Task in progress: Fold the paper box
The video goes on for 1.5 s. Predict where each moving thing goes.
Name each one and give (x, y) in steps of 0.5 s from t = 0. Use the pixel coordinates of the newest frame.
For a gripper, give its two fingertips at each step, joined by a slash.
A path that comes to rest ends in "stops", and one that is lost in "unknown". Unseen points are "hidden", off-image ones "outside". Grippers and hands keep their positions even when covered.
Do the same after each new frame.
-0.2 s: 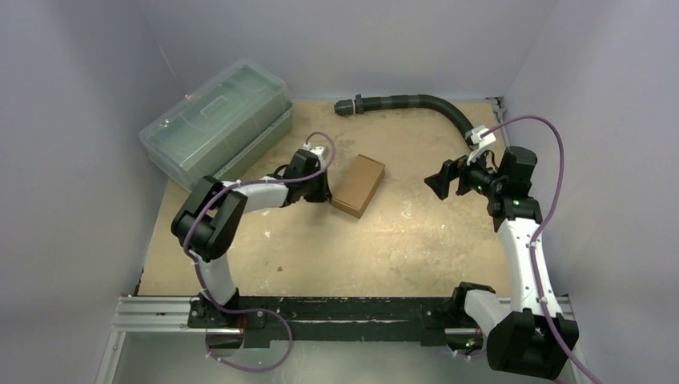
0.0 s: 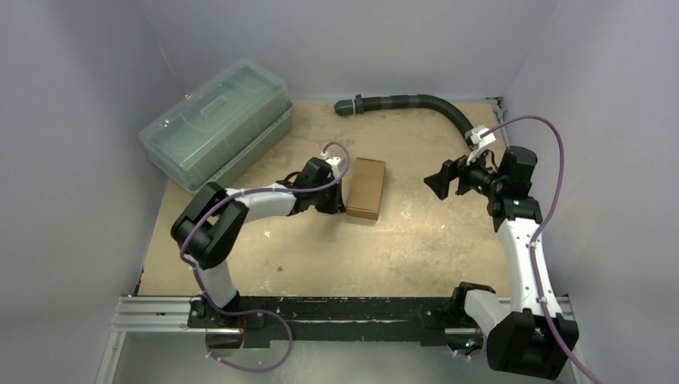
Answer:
robot's left gripper: (343, 209)/(344, 209) (291, 131)/(318, 138) (273, 146)/(303, 151) (262, 155)/(291, 159)
robot's right gripper: (425, 178)/(450, 164) (447, 142)/(480, 125) (463, 132)/(504, 121) (464, 135)/(505, 125)

